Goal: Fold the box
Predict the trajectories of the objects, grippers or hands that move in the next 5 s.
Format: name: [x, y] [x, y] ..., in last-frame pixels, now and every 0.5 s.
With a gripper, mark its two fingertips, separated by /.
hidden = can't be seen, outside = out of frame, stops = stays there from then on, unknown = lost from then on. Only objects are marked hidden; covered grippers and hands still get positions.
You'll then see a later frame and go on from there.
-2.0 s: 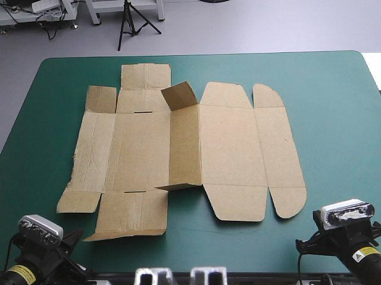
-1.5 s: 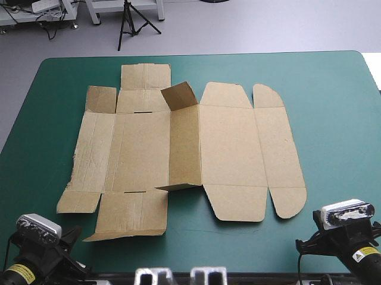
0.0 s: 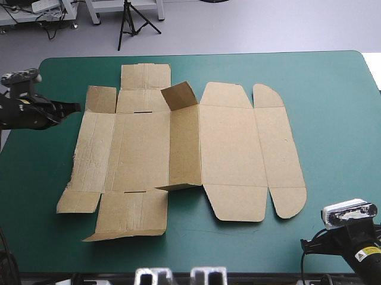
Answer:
brown cardboard box: [182, 152] [182, 152] [182, 152] [182, 152] [182, 152] [184, 145] [186, 136] [192, 147] [203, 174] [219, 191] [218, 191]
left gripper: [62, 120]/[58, 122] [61, 125]/[49, 132] [61, 131]/[41, 142] [74, 148]/[58, 158] [86, 165]/[75, 175] [95, 152]/[87, 157] [104, 132]/[99, 133] [121, 127]/[117, 125] [152, 134]/[148, 131] [180, 126]/[179, 120] [182, 122]/[182, 118]
right gripper: [322, 213]/[326, 211] [323, 212]/[327, 210] [324, 211]/[327, 209] [323, 212]/[327, 210] [322, 212]/[326, 211] [322, 213]/[325, 211] [322, 213]/[325, 211] [321, 213]/[325, 211] [322, 212]/[325, 210] [329, 189]/[332, 187] [335, 126]/[338, 124]

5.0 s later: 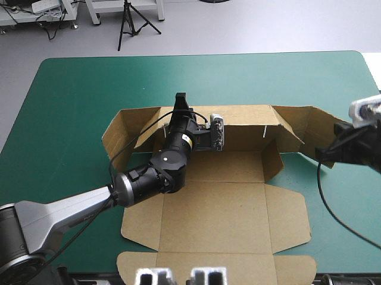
left gripper: [182, 122]/[182, 118] [184, 127]/[183, 122] [182, 123]/[181, 118] [181, 123]/[180, 118] [181, 124]/[180, 119] [182, 125]/[181, 120] [182, 125]/[181, 120] [182, 125]/[181, 120] [184, 125]/[183, 120] [186, 125]/[185, 120] [191, 125]/[190, 119]
right gripper: [335, 127]/[339, 125] [322, 82]/[325, 79] [304, 101]/[306, 99] [299, 116]/[301, 114] [292, 125]/[293, 123] [286, 149]/[286, 146] [283, 156]/[283, 153] [280, 161]/[280, 159] [262, 157]/[262, 154] [266, 140]/[268, 136] [270, 132]/[272, 129]

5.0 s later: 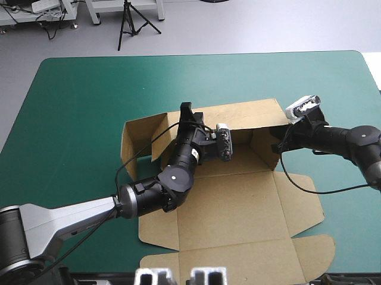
brown cardboard box: [224, 188] [224, 188] [221, 188] [232, 191] [236, 192] [238, 193] [235, 190] [227, 187] [212, 168] [211, 166] [212, 164]
left gripper: [191, 125]/[190, 119] [191, 126]/[191, 118] [194, 125]/[194, 115] [212, 136]/[213, 128] [232, 154]/[233, 146] [243, 156]/[241, 154] [182, 114]/[173, 120] [78, 97]/[70, 97] [78, 109]/[67, 107] [82, 116]/[70, 114] [65, 121]/[49, 122]
right gripper: [270, 132]/[272, 129] [270, 132]/[272, 129] [270, 132]/[272, 129] [271, 133]/[273, 130] [271, 133]/[273, 130] [271, 132]/[273, 129] [266, 126]/[269, 123] [255, 113]/[259, 112] [245, 108]/[250, 106] [242, 104]/[254, 103] [246, 74]/[259, 75]

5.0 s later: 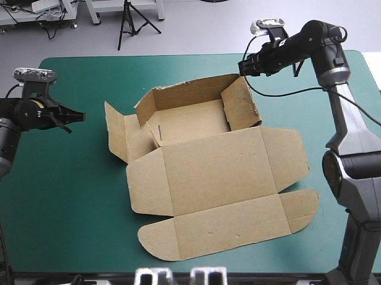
brown cardboard box: [212, 164] [212, 164] [212, 164] [210, 166] [205, 159] [203, 139] [201, 121] [204, 117] stops
left gripper: [65, 121]/[50, 121] [57, 123]/[37, 130] [60, 126]/[40, 132] [62, 130]/[43, 135] [59, 127]/[41, 132] [50, 114]/[47, 117] [63, 104]/[63, 107] [77, 90]/[77, 94] [99, 86]/[99, 90] [110, 85]/[110, 89] [113, 85]/[113, 90]
right gripper: [245, 74]/[258, 74] [252, 82]/[266, 82] [245, 102]/[259, 102] [244, 111]/[251, 110] [242, 101]/[247, 101] [252, 77]/[257, 75] [270, 66]/[275, 64] [275, 63]/[280, 62] [267, 61]/[272, 60] [261, 59]/[266, 58] [258, 60]/[263, 58]

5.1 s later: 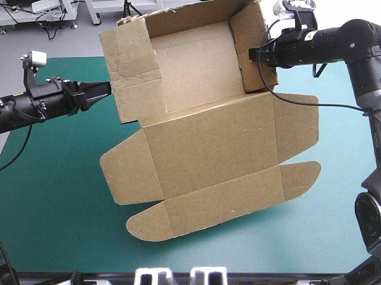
brown cardboard box: [206, 116] [202, 116] [199, 117] [192, 121] [187, 133] [180, 141] [171, 148] [190, 147] [190, 156] [189, 166] [190, 171]
left gripper: [114, 85]/[114, 90] [113, 85]/[114, 90] [113, 85]/[114, 90] [113, 88]/[113, 93] [111, 95]/[111, 100] [105, 106]/[102, 111] [97, 111]/[89, 115] [120, 109]/[112, 113] [127, 110]/[119, 113] [134, 114]/[127, 116] [141, 115]/[135, 116]
right gripper: [257, 60]/[263, 59] [254, 61]/[259, 60] [250, 62]/[256, 60] [240, 65]/[245, 63] [221, 74]/[227, 73] [210, 78]/[216, 77] [199, 86]/[205, 84] [218, 90]/[224, 89] [222, 97]/[227, 96] [226, 109]/[231, 108] [229, 119]/[234, 118]

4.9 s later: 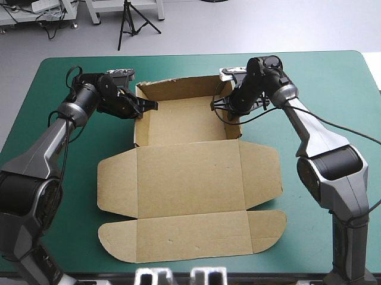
brown cardboard box: [190, 172] [190, 169] [193, 169] [196, 168] [198, 167] [198, 167] [198, 167] [201, 168] [244, 166] [302, 165] [306, 168]
left gripper: [141, 115]/[135, 116] [142, 115]/[136, 116] [145, 112]/[137, 114] [148, 109]/[138, 111] [150, 107]/[138, 109] [112, 107]/[99, 109] [77, 136]/[62, 137] [59, 184]/[42, 187] [58, 193]/[40, 196] stops
right gripper: [229, 119]/[234, 118] [229, 119]/[233, 118] [228, 112]/[236, 111] [228, 105]/[238, 104] [228, 100]/[240, 99] [230, 91]/[242, 90] [233, 90]/[245, 90] [236, 105]/[246, 103] [286, 116]/[292, 115] [357, 125]/[363, 125] [356, 128]/[372, 130]

